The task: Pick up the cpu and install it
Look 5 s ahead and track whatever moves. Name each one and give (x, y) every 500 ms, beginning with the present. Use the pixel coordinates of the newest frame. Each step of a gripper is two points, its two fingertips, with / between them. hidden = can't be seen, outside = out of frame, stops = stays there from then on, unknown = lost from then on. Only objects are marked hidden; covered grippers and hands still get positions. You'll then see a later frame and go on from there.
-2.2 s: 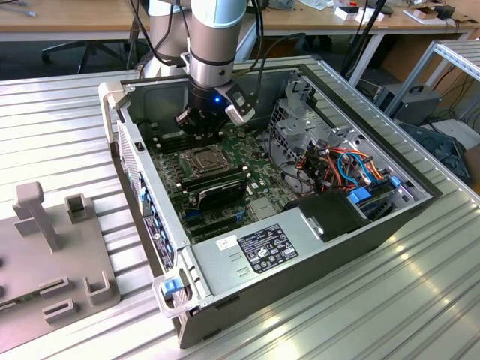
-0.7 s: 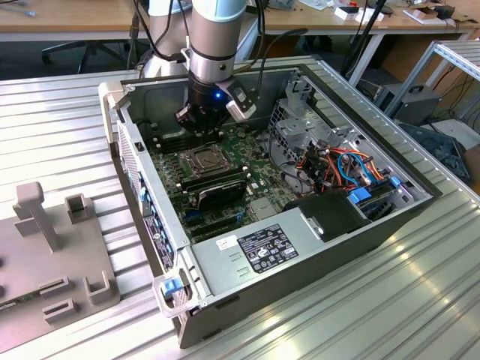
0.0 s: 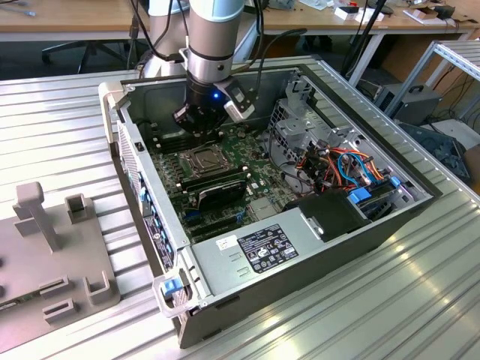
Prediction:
gripper: (201, 140)/(201, 140) (201, 140)/(201, 140) (201, 139)/(201, 139) (201, 138)/(201, 139) (201, 136)/(201, 136) (200, 137)/(200, 137) (194, 138)/(194, 138) (193, 138)/(193, 138) (194, 133)/(193, 134) stops

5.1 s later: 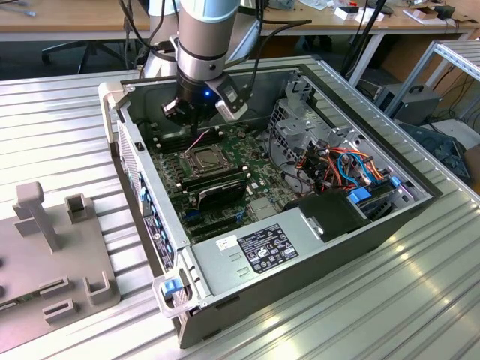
gripper: (192, 130)/(192, 131) (192, 131)/(192, 131) (192, 132)/(192, 132) (194, 133)/(193, 133) (195, 133)/(195, 133) (197, 135)/(197, 135) (198, 136)/(198, 136) (198, 136)/(198, 136) (198, 138)/(198, 138) (200, 139)/(199, 140) (201, 141)/(201, 141)

